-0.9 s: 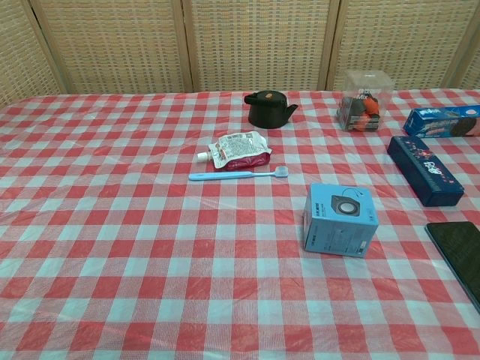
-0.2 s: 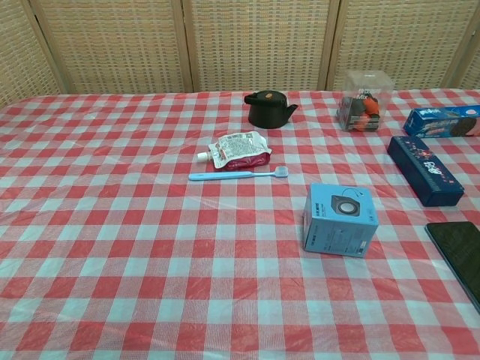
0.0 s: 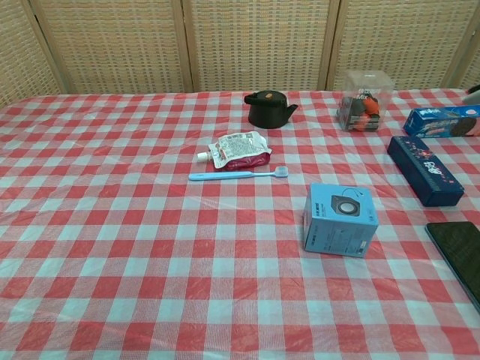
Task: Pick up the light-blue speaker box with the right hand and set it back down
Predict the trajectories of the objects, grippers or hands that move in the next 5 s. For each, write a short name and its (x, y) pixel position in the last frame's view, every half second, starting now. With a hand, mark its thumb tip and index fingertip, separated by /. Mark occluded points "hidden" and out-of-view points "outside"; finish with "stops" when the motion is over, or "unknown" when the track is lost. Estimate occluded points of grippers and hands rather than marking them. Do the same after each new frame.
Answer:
light-blue speaker box: (340, 220) (340, 220) (340, 220) (323, 205) (321, 225) (334, 256) (323, 218) (324, 212) (324, 212) (313, 192) (308, 215)
five-fingered robot hand: outside (397, 222)/(331, 148) (343, 238)/(287, 172) (322, 215)/(288, 165) (318, 222)/(288, 188) (331, 247)/(297, 220) (335, 223)/(279, 160) (343, 223)/(283, 146) (339, 232)/(293, 175) (323, 209)/(290, 155) (318, 213)/(286, 174)

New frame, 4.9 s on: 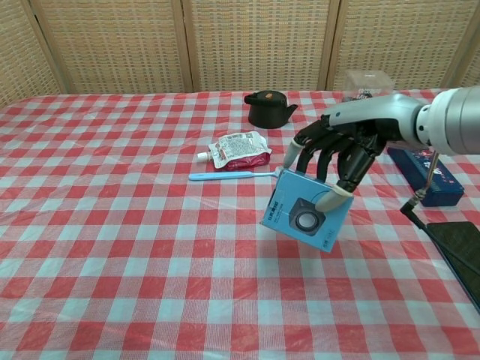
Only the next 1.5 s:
light-blue speaker box: (307, 209) (313, 238) (315, 234) (315, 223)
five-fingered robot hand: (317, 208)/(286, 167) (323, 235)/(289, 199) (328, 223)/(292, 171) (371, 174)/(326, 99)

